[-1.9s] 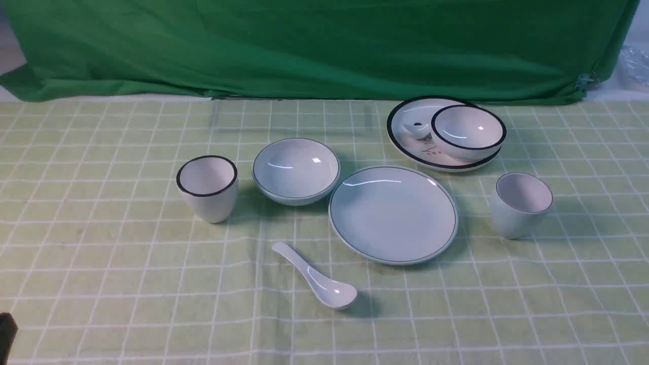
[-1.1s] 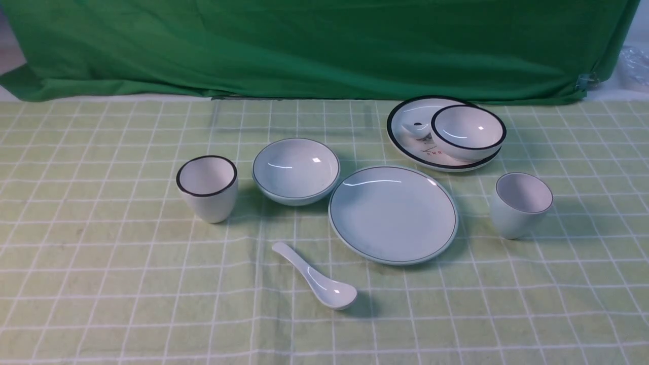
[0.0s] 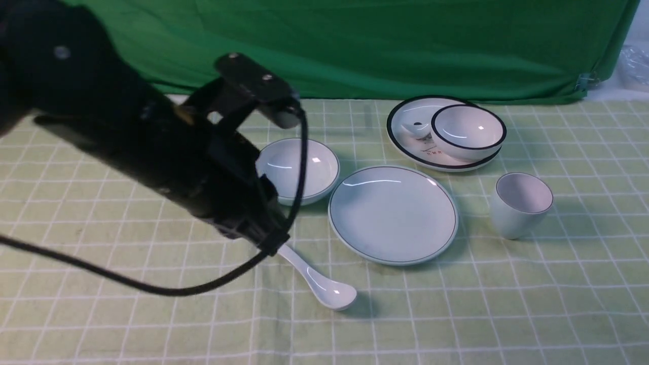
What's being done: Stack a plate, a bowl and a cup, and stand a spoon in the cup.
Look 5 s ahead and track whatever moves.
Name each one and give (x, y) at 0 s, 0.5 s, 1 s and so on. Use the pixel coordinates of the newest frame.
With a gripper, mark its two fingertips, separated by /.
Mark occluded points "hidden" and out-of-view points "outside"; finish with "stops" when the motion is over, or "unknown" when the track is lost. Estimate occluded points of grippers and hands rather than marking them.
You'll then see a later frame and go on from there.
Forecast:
pale blue bowl: (296, 171) (296, 171) (297, 164) (297, 157) (368, 188) (388, 200) stops
pale blue cup: (521, 205) (521, 205) (521, 205) (521, 205) (521, 205) (521, 205) (521, 205) (521, 205) (521, 205) (486, 170) (427, 176)
robot's left gripper: (278, 225)/(279, 226) (299, 184)/(306, 196) (301, 175)/(309, 201) (304, 191)/(305, 194) (387, 220)/(387, 223) (393, 228)/(394, 233) (402, 199)/(412, 237) (337, 122)/(337, 122) (197, 255)/(197, 255) (180, 256)/(180, 256) (180, 254)/(180, 254)
robot's right gripper: outside outside outside outside outside outside (626, 328)/outside (530, 209)/(558, 199) (485, 205)/(508, 196) (494, 199)/(499, 197) (371, 187)/(375, 184)

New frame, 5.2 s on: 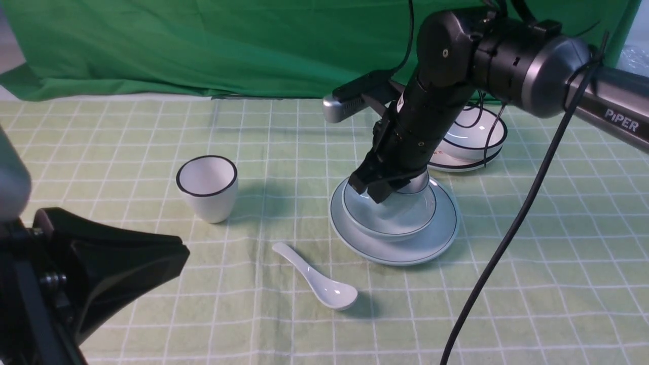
white ceramic spoon: (317, 279) (317, 279) (317, 279) (317, 279) (319, 278) (340, 228) (378, 132) (385, 131) (390, 156) (386, 165) (386, 165)
robot's left gripper: (180, 254)/(180, 254) (181, 250)/(181, 250) (169, 242)/(169, 242) (153, 247)/(153, 247) (159, 246)/(159, 246) (160, 245)/(160, 245) (160, 245)/(160, 245) (160, 244)/(160, 244) (160, 242)/(161, 243) (157, 229)/(157, 229) (123, 285)/(123, 285)
robot's right gripper: (375, 197)/(380, 194) (370, 208)/(384, 199) (377, 163)/(397, 151) (286, 282)/(309, 257) (291, 275)/(313, 256) (284, 253)/(293, 245) (342, 95)/(355, 90) (381, 107)/(393, 105) (377, 144)/(393, 141) (404, 120)/(435, 112) (549, 245)/(551, 244)

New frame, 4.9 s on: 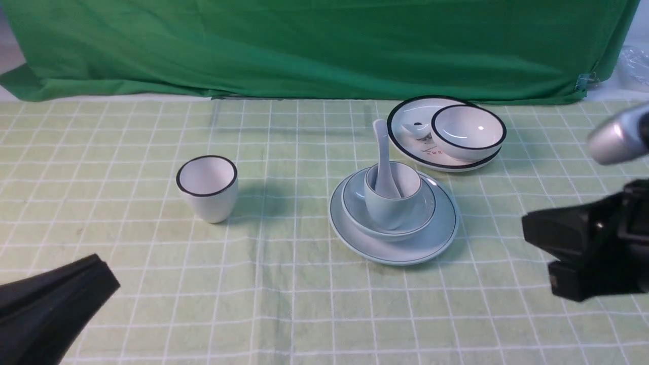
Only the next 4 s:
robot's left gripper: (111, 269)/(111, 269) (168, 364)/(168, 364) outside outside outside (29, 269)/(29, 269) (10, 318)/(10, 318) stops
robot's right gripper: (529, 225)/(531, 224) (578, 262)/(583, 259) outside outside outside outside outside stops

